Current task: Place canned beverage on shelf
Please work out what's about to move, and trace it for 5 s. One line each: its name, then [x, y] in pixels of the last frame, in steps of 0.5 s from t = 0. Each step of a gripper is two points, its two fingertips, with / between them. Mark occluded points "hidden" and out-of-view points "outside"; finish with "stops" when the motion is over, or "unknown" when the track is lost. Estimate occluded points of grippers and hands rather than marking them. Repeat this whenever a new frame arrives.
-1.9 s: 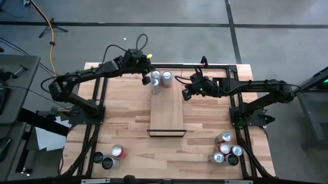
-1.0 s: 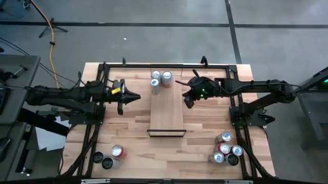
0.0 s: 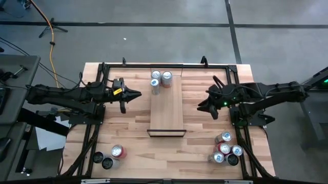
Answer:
slim blue and silver can: [223, 137] [223, 137] [223, 137] [223, 137] [223, 137] [223, 137] [207, 126] [184, 108] [166, 102] stops
robot's left gripper: [141, 93]/[141, 93] [141, 92]/[141, 92] [141, 92]/[141, 92] [141, 92]/[141, 92] [140, 90]/[140, 90] [140, 89]/[140, 89] [139, 83]/[139, 83] [137, 81]/[138, 88] [143, 84]/[142, 97] [154, 93]/[154, 105] [156, 95]/[156, 107]
robot's right gripper: [197, 108]/[198, 105] [198, 116]/[202, 110] [221, 126]/[234, 123] [218, 135]/[232, 133] [218, 139]/[231, 136] [221, 138]/[229, 135] [210, 113]/[217, 110] [187, 100]/[192, 95] [170, 103]/[174, 96] stops

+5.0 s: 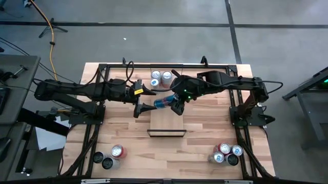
slim blue and silver can: [165, 102] [165, 103] [165, 103] [165, 103] [165, 103] [162, 104] [163, 104] [161, 100] [158, 96] [158, 91] [169, 92]
robot's left gripper: [156, 95]/[156, 107] [156, 95]/[156, 107] [156, 95]/[156, 107] [156, 95]/[156, 107] [156, 96]/[155, 108] [160, 102]/[159, 114] [165, 101]/[164, 113] [164, 103]/[164, 109] [154, 95]/[155, 100] [158, 95]/[159, 99] [169, 94]/[171, 98]
robot's right gripper: [170, 104]/[173, 97] [170, 104]/[173, 97] [170, 104]/[173, 97] [170, 104]/[173, 97] [170, 105]/[173, 98] [168, 105]/[171, 98] [169, 106]/[172, 99] [167, 107]/[169, 99] [178, 96]/[183, 86] [174, 107]/[178, 101] [171, 91]/[175, 88]

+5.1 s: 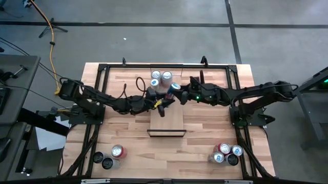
slim blue and silver can: [172, 92] [174, 93] [176, 96] [173, 94] [169, 91] [166, 88] [166, 89] stops
robot's left gripper: [170, 94]/[173, 98] [172, 93]/[175, 99] [171, 96]/[174, 103] [149, 86]/[153, 95] [134, 79]/[138, 87] stops
robot's right gripper: [170, 90]/[175, 87] [171, 89]/[175, 87] [173, 91]/[177, 88] [187, 95]/[191, 91] [173, 85]/[180, 82] [161, 85]/[168, 82] [162, 85]/[169, 83] [161, 86]/[170, 83] [161, 83]/[169, 77] [166, 90]/[168, 81] [165, 91]/[166, 82]

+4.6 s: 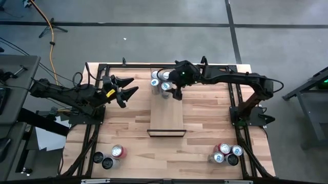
robot's right gripper: [166, 91]/[167, 81] [165, 92]/[165, 83] [164, 93]/[164, 85] [166, 91]/[169, 85] [164, 88]/[170, 84] [163, 85]/[169, 81] [161, 87]/[167, 82] [159, 87]/[167, 80] [171, 92]/[173, 81] [169, 95]/[171, 85] [169, 89]/[171, 80]

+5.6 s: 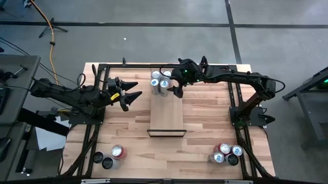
robot's left gripper: [139, 84]/[141, 91] [138, 84]/[141, 92] [128, 74]/[131, 84] [132, 77]/[135, 86] [135, 83]/[137, 92] [136, 87]/[137, 97] [136, 87]/[137, 97] [136, 87]/[137, 96] stops
robot's right gripper: [168, 89]/[170, 79] [166, 89]/[169, 79] [165, 86]/[168, 77] [162, 87]/[165, 77] [163, 89]/[165, 80] [162, 89]/[164, 79] [162, 89]/[164, 80] [163, 85]/[165, 79] [163, 86]/[167, 80] [161, 85]/[165, 80] [160, 87]/[166, 79]

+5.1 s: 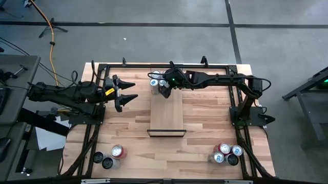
robot's right gripper: [160, 87]/[166, 79] [179, 91]/[183, 81] [196, 102]/[201, 94] [192, 91]/[193, 84] [192, 90]/[193, 83] [197, 114]/[200, 108] [213, 148]/[215, 135] [217, 163]/[219, 149] [216, 164]/[218, 151] [215, 161]/[216, 152] [209, 156]/[209, 147]

